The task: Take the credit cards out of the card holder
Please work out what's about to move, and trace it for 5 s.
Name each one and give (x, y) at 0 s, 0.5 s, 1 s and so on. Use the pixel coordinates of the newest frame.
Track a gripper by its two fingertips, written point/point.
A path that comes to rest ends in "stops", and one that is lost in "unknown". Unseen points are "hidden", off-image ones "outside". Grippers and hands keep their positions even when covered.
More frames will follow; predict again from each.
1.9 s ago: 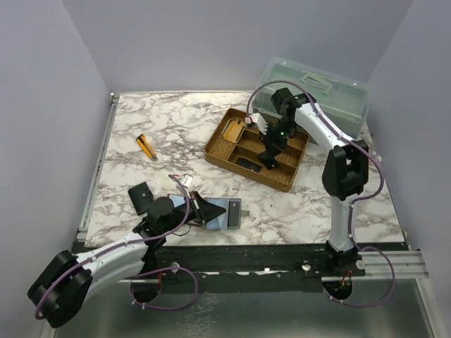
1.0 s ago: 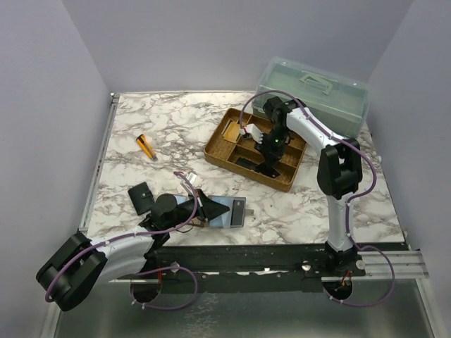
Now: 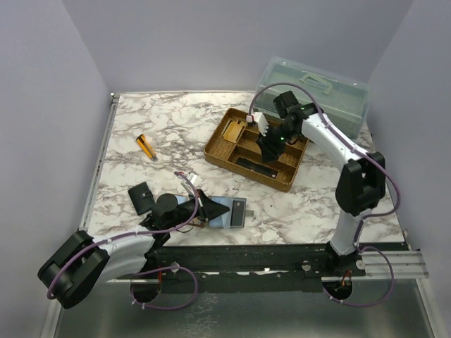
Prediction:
grey card holder: (228, 212) (234, 209) (235, 207) (236, 205) (235, 205) (234, 208) (233, 213) stops
robot's left gripper: (229, 208)/(229, 208) (236, 206)/(236, 206) (240, 205)/(240, 205) (238, 201)/(238, 201) (232, 200)/(232, 200) (212, 193)/(223, 195) (226, 205)/(235, 204) (231, 204)/(239, 203) (236, 211)/(245, 211) stops
robot's right gripper: (261, 164)/(263, 157) (255, 201)/(251, 189) (250, 205)/(245, 192) (250, 211)/(245, 201) (246, 204)/(245, 203) (243, 209)/(242, 208) (243, 211)/(244, 206) (247, 198)/(249, 191) (247, 204)/(251, 202) (248, 206)/(253, 206) (246, 206)/(253, 207)

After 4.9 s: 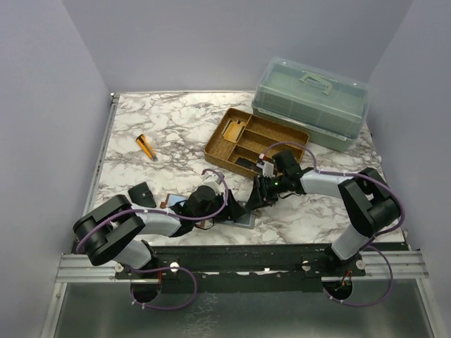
robot's right gripper: (247, 206)/(253, 207) (247, 206)/(254, 206) (246, 207)/(255, 207) (246, 207)/(255, 207) (245, 207)/(254, 208) (244, 206)/(252, 207) (244, 205)/(250, 206) (240, 199)/(245, 199) (239, 197)/(244, 198) (240, 198)/(244, 198) (240, 201)/(240, 201)

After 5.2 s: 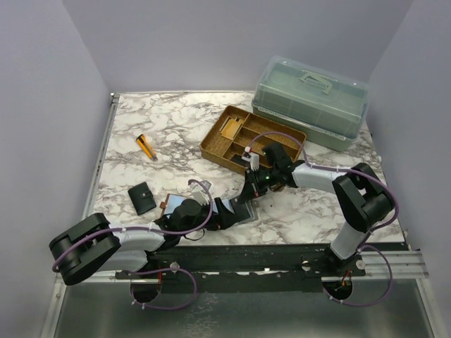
black credit card: (241, 209) (242, 207) (244, 206) (245, 206) (245, 206) (238, 205) (229, 200) (225, 198) (223, 202) (225, 206) (230, 201)
robot's left gripper: (227, 218)/(239, 217) (233, 211)/(238, 212) (235, 209)/(239, 210) (237, 206)/(239, 206) (240, 204)/(240, 204) (234, 202)/(234, 202) (226, 200)/(226, 200) (221, 196)/(221, 196) (219, 201)/(219, 201) (222, 206)/(222, 206) (227, 199)/(227, 199)

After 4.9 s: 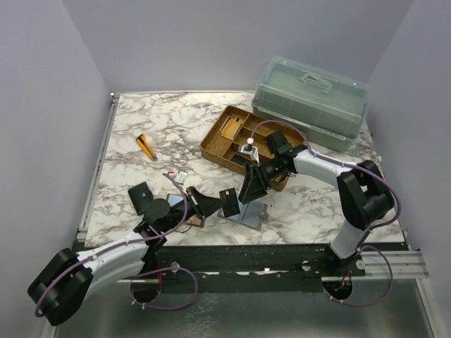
black credit card: (229, 202) (233, 197) (240, 188) (255, 165) (263, 158) (261, 165) (259, 168) stops
robot's left gripper: (226, 201)/(226, 201) (230, 195)/(230, 195) (230, 190)/(233, 190) (212, 195)/(223, 194) (206, 201)/(218, 199) (204, 204)/(217, 202) (204, 204)/(217, 203) (204, 187)/(219, 186) (170, 142)/(186, 135) (153, 132)/(171, 123) (147, 137)/(168, 130)
robot's right gripper: (242, 201)/(239, 198) (239, 198)/(238, 197) (237, 194)/(237, 194) (255, 172)/(255, 172) (268, 162)/(268, 162) (264, 167)/(264, 167) (264, 168)/(265, 165) (270, 153)/(274, 147) (310, 134)/(329, 123) (338, 121)/(359, 118) (335, 121)/(354, 115)

